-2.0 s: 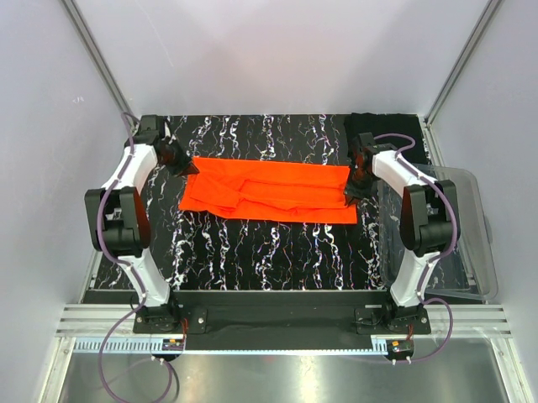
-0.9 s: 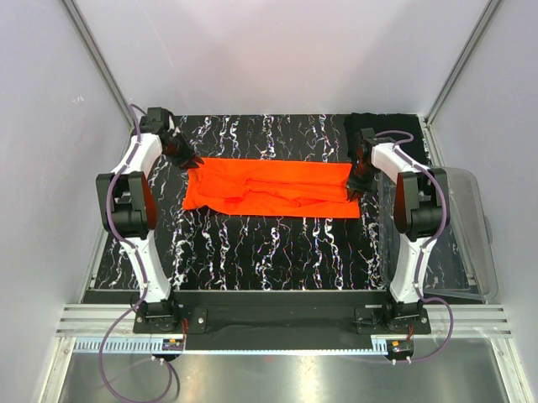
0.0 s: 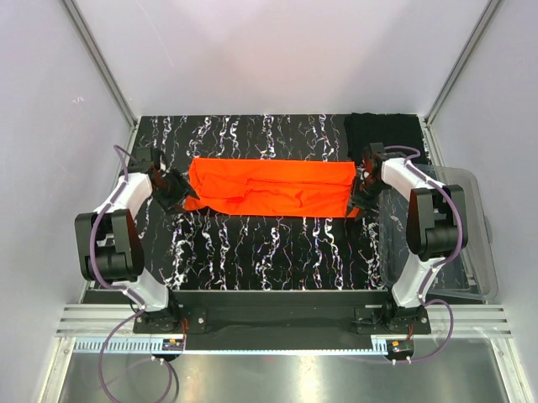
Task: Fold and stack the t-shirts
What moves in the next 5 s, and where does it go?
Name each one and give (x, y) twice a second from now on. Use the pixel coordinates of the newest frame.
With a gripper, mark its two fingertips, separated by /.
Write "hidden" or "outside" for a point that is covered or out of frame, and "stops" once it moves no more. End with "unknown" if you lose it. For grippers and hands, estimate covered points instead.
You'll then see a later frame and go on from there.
robot's left gripper: (186, 210)/(198, 198) (188, 212)/(197, 205) (186, 210)/(186, 210) (172, 215)/(189, 203) (186, 217)/(200, 202) (189, 204)/(189, 204) (172, 202)/(182, 193) (200, 198)/(209, 192) (198, 194)/(208, 188) (208, 198)/(219, 193) (206, 194)/(219, 186)
robot's right gripper: (347, 216)/(355, 219) (346, 204)/(353, 206) (352, 214)/(353, 215) (352, 215)/(354, 216) (351, 212)/(352, 212) (352, 214)/(352, 214) (348, 209)/(352, 210) (344, 206)/(348, 208) (344, 202)/(350, 204) (341, 196)/(348, 199) (345, 189)/(353, 191)

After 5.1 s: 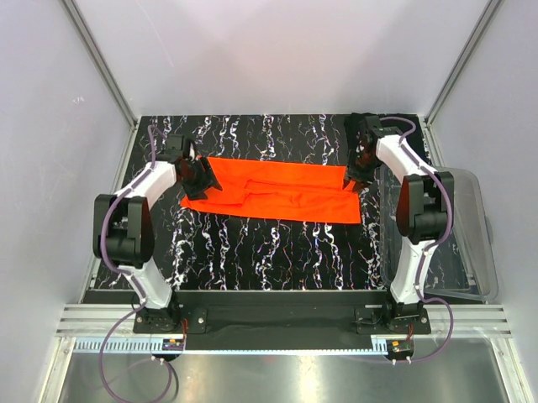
orange t-shirt: (271, 190) (272, 189) (268, 200) stops
robot's left gripper: (207, 197)/(220, 188) (207, 197)/(220, 190) (204, 172)/(216, 167) (206, 157)/(220, 152) (232, 183)/(234, 182) (237, 191)/(238, 190) (244, 185)/(245, 184) stops
robot's right gripper: (344, 189)/(352, 191) (336, 213)/(344, 214) (298, 243)/(305, 242) (260, 238)/(269, 235) (311, 223)/(315, 223) (283, 237)/(286, 237) (276, 238)/(282, 238) (288, 252)/(294, 251) (289, 253)/(291, 252) (290, 256)/(290, 256) (294, 260)/(294, 260)

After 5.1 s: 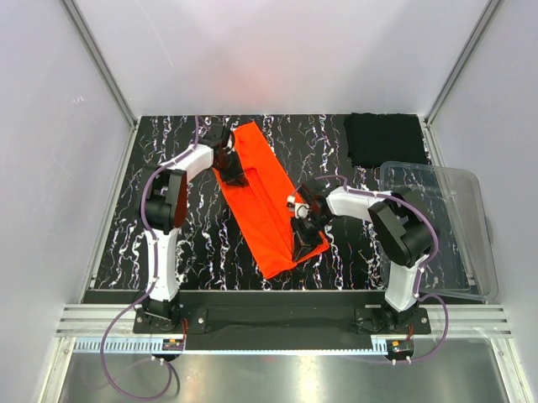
robot's left gripper: (244, 185)/(247, 184) (248, 197)/(254, 195) (265, 230)/(269, 230) (256, 236)/(268, 236) (246, 187)/(258, 185) (246, 183)/(255, 181) (251, 177)/(262, 176) (245, 173)/(260, 171) (249, 178)/(264, 176) (256, 180)/(269, 178) (252, 176)/(270, 173)
robot's right gripper: (294, 260)/(294, 260) (297, 256)/(299, 256) (302, 238)/(306, 239) (306, 240)/(313, 240) (303, 238)/(312, 238) (301, 239)/(310, 240) (289, 249)/(297, 252) (288, 234)/(297, 237) (298, 230)/(308, 233) (302, 236)/(312, 240) (303, 239)/(314, 242)

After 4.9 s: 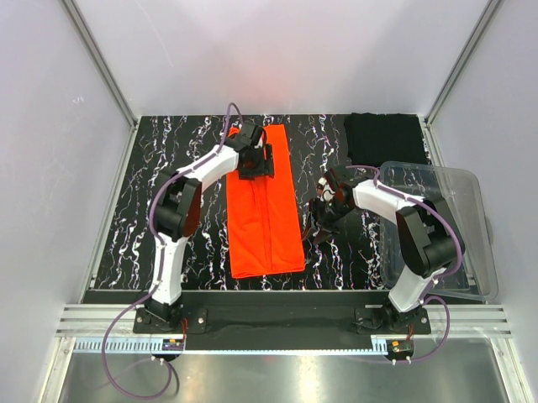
robot's left gripper: (254, 179)/(272, 176) (245, 168)/(254, 167) (249, 174)/(250, 174) (256, 176)/(257, 175) (259, 176)/(265, 174) (235, 192)/(251, 188) (225, 264)/(240, 253) (224, 275)/(237, 263) (230, 273)/(237, 268) (237, 271)/(237, 271) (239, 254)/(239, 254)
robot's right gripper: (303, 239)/(314, 242) (303, 237)/(310, 239) (301, 236)/(304, 237) (301, 236)/(304, 238) (301, 237)/(304, 239) (305, 249)/(316, 253) (301, 262)/(310, 268) (295, 264)/(304, 271) (296, 265)/(303, 271) (300, 268)/(300, 268) (299, 261)/(299, 261)

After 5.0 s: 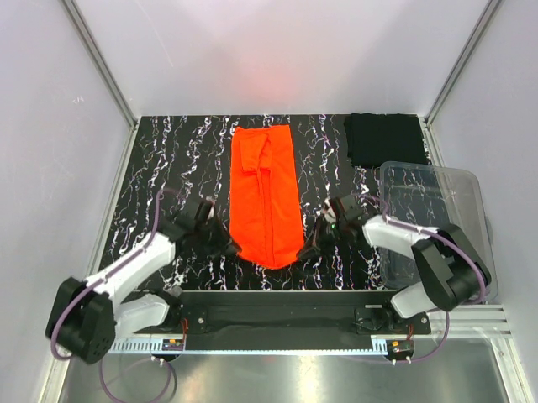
orange t-shirt: (265, 198) (264, 174) (264, 167) (263, 163) (262, 161) (261, 160) (261, 160) (261, 160) (261, 161) stops
robot's left gripper: (240, 249)/(240, 249) (235, 179)/(235, 179) (237, 169)/(237, 169) (235, 168)/(235, 168) (235, 163)/(237, 161) (224, 166)/(235, 158) (226, 182)/(237, 174) (233, 190)/(243, 183) (233, 194)/(244, 188) (232, 196)/(242, 191) (232, 201)/(232, 201)
robot's right gripper: (298, 256)/(298, 256) (294, 186)/(294, 186) (293, 174)/(293, 174) (289, 164)/(289, 164) (286, 160)/(286, 160) (287, 155)/(290, 159) (294, 152)/(300, 161) (294, 184)/(300, 190) (292, 195)/(299, 200) (292, 195)/(299, 200) (295, 197)/(295, 197)

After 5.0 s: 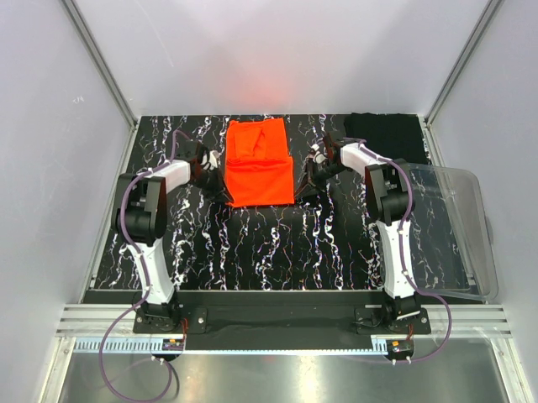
orange t-shirt: (258, 164) (252, 173) (250, 173) (250, 172) (250, 172) (250, 172) (249, 173) (246, 175) (247, 175) (251, 185) (264, 219)
robot's left gripper: (232, 201)/(232, 201) (222, 212)/(229, 209) (221, 181)/(225, 180) (223, 181)/(227, 179) (219, 178)/(227, 173) (220, 197)/(225, 194) (217, 212)/(220, 210) (212, 206)/(218, 203) (223, 176)/(226, 173) (227, 182)/(231, 178) (242, 228)/(248, 225)
robot's right gripper: (295, 197)/(295, 197) (295, 197)/(295, 197) (285, 172)/(285, 172) (274, 172)/(274, 173) (272, 164)/(273, 165) (278, 154)/(279, 155) (258, 199)/(259, 199) (263, 197)/(264, 198) (266, 206)/(267, 207) (278, 213)/(279, 213) (300, 249)/(301, 250)

